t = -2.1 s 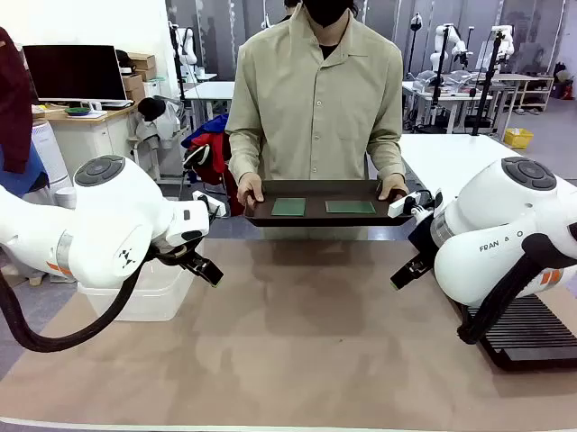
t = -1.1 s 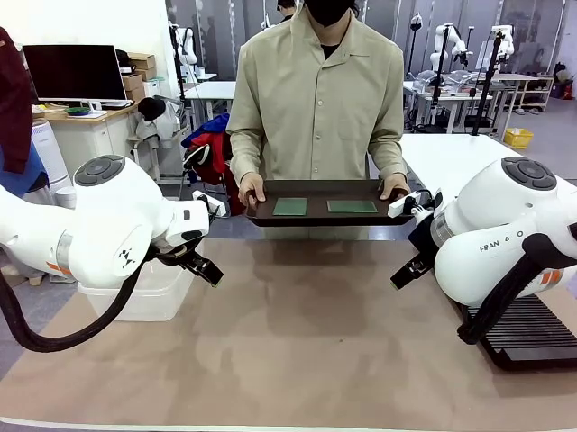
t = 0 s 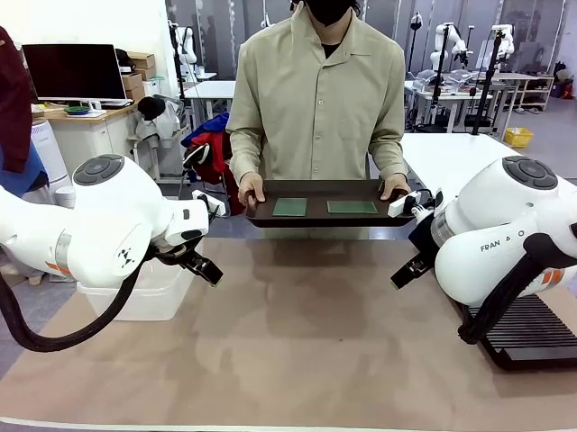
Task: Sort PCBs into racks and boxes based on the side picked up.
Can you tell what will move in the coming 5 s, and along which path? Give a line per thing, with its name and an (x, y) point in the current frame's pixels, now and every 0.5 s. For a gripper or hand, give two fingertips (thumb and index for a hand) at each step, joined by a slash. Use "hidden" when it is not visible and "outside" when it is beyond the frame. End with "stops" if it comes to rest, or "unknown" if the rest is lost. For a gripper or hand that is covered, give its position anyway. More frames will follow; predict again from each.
robot's left gripper: (217, 285)/(189, 266) (216, 290)/(188, 270) (216, 281)/(197, 258) (202, 239)/(186, 215) (199, 233)/(182, 210) (195, 222)/(178, 202) (176, 179)/(155, 164) (175, 175)/(152, 161) (174, 175)/(151, 160) (176, 166)/(157, 151) (178, 145)/(161, 132)
robot's right gripper: (423, 267)/(396, 285) (420, 266)/(392, 284) (415, 260)/(390, 276) (436, 219)/(416, 233) (441, 212)/(423, 227) (453, 190)/(442, 204) (477, 148)/(472, 160) (481, 140)/(474, 152) (480, 140)/(473, 152) (485, 134)/(477, 146) (488, 127)/(479, 137)

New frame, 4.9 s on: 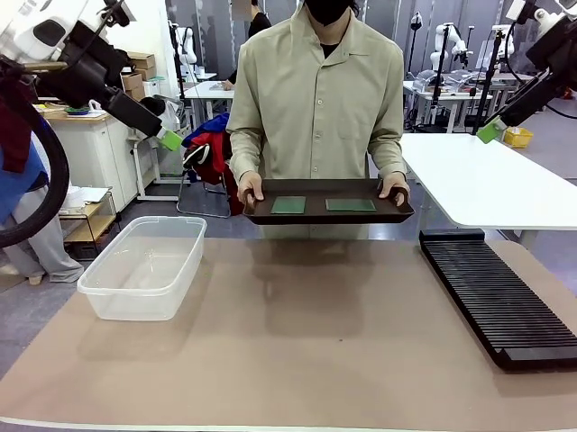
dark brown tray: (327, 202) (327, 201) (327, 201) (327, 199) (324, 195) (311, 196) (305, 199) (300, 201) (299, 203) (307, 202) (306, 203)
large green circuit board: (350, 204) (350, 204) (349, 203) (350, 201) (349, 183) (348, 131) (369, 142) (390, 154) (410, 163) (418, 165) (418, 165)
small green circuit board: (288, 204) (288, 203) (288, 202) (288, 201) (285, 197) (272, 197) (267, 200) (263, 202) (262, 203) (270, 203) (269, 203)
hand on the left: (261, 199)/(244, 203) (261, 198)/(244, 202) (261, 197)/(244, 201) (262, 195)/(245, 200) (260, 192)/(243, 199) (248, 191)/(232, 197) (243, 193)/(228, 199) (239, 194)/(224, 201) (238, 195)/(224, 202) (247, 194)/(232, 199) (246, 194)/(231, 199)
hand on the right: (380, 197)/(398, 205) (380, 196)/(397, 204) (381, 194)/(402, 204) (381, 188)/(411, 202) (349, 179)/(356, 188) (351, 132)/(360, 135) (367, 141)/(377, 147) (384, 149)/(394, 158) (399, 156)/(410, 166) (407, 157)/(418, 167) (406, 158)/(418, 168)
robot's right gripper: (488, 128)/(480, 139) (488, 124)/(479, 134) (489, 123)/(480, 133) (489, 123)/(480, 133) (489, 123)/(480, 133) (489, 123)/(480, 133) (489, 123)/(480, 133) (489, 123)/(480, 133) (488, 127)/(478, 135) (490, 146)/(470, 131) (487, 150)/(467, 124)

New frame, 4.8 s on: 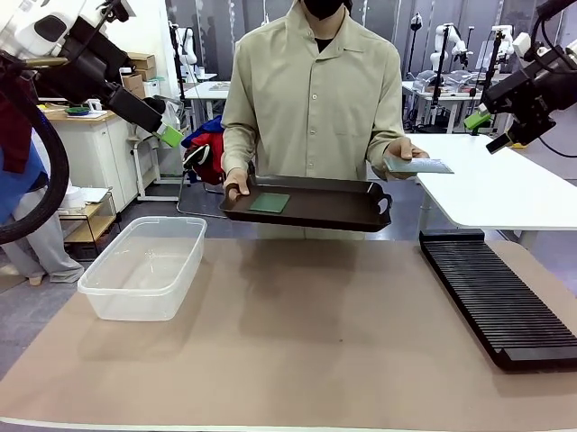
robot's right gripper: (487, 150)/(467, 125) (483, 148)/(463, 123) (482, 151)/(463, 125) (471, 170)/(458, 136) (457, 180)/(448, 143) (449, 176)/(444, 137) (445, 177)/(442, 138) (439, 179)/(442, 138) (429, 175)/(433, 141) (429, 165)/(431, 151) (430, 162)/(431, 157)

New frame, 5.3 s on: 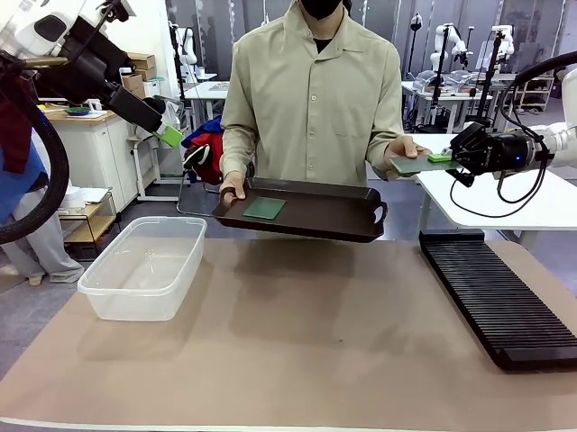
dark brown tray: (299, 209) (301, 210) (304, 210) (302, 212) (296, 209) (287, 203) (289, 203) (302, 204) (310, 205) (313, 205) (316, 205)
large green circuit board: (426, 163) (425, 164) (425, 164) (425, 164) (425, 164) (425, 164) (425, 163) (434, 158) (459, 146) (482, 141) (493, 147)
small green circuit board: (264, 208) (265, 209) (267, 209) (265, 211) (260, 210) (251, 206) (252, 206) (264, 205) (272, 206) (274, 206) (277, 206)
hand on the left: (243, 198)/(226, 204) (244, 199)/(228, 205) (245, 199)/(229, 205) (243, 200)/(227, 206) (237, 200)/(222, 207) (225, 199)/(210, 205) (226, 199)/(212, 204) (239, 198)/(225, 203) (248, 198)/(234, 203) stops
hand on the right: (412, 158)/(421, 166) (412, 158)/(421, 166) (412, 158)/(421, 166) (402, 166)/(413, 176) (363, 198)/(376, 213) (352, 200)/(361, 207) (355, 200)/(364, 208) (368, 202)/(377, 210) (376, 204)/(384, 213) (378, 206)/(387, 214) (380, 204)/(389, 213)
robot's right gripper: (431, 161)/(431, 160) (430, 162)/(430, 161) (430, 162)/(430, 161) (430, 162)/(430, 161) (430, 162)/(430, 161) (430, 162)/(430, 161) (430, 162)/(430, 161) (435, 157)/(435, 156) (467, 138)/(468, 137) (497, 141)/(498, 140) (500, 141)/(501, 141)

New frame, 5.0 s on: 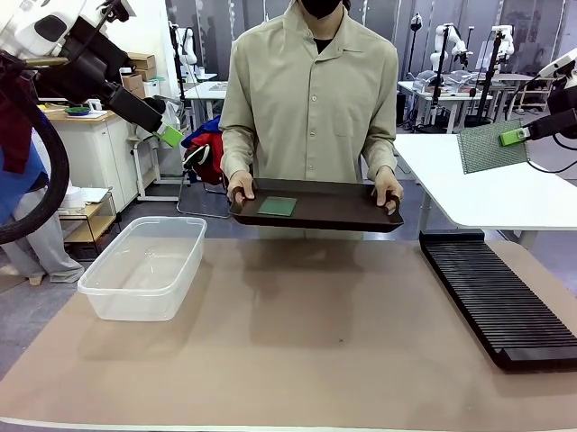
large green circuit board: (493, 147) (492, 149) (502, 163) (512, 184) (511, 192) (508, 196) (499, 213) (492, 227) (487, 233) (486, 234) (483, 237)
robot's right gripper: (500, 141)/(501, 141) (501, 144)/(502, 144) (513, 154)/(513, 154) (520, 181)/(521, 181) (518, 186)/(519, 187) (512, 191)/(512, 191) (504, 210)/(504, 210) (497, 225)/(498, 225) (491, 231)/(492, 232) stops

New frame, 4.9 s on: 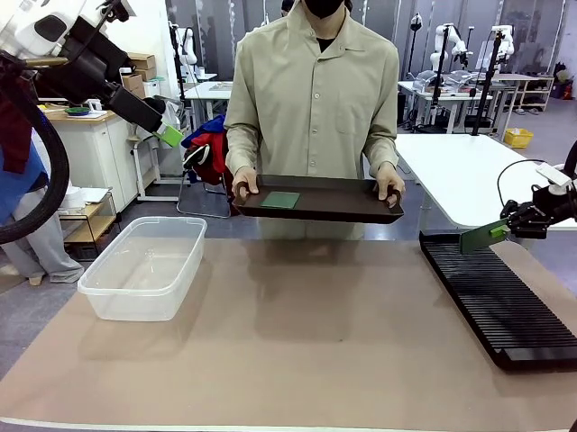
large green circuit board: (483, 236) (481, 244) (481, 243) (481, 243) (482, 243) (483, 244) (483, 246) (486, 246) (487, 248) (485, 252) (482, 257)
robot's right gripper: (490, 233)/(490, 234) (487, 241)/(488, 242) (487, 240)/(488, 240) (487, 240)/(488, 240) (487, 240)/(488, 240) (489, 240)/(489, 241) (491, 243)/(491, 244) (494, 244)/(495, 245) (495, 245)/(495, 246) (492, 249)/(493, 250) (487, 255)/(488, 255)

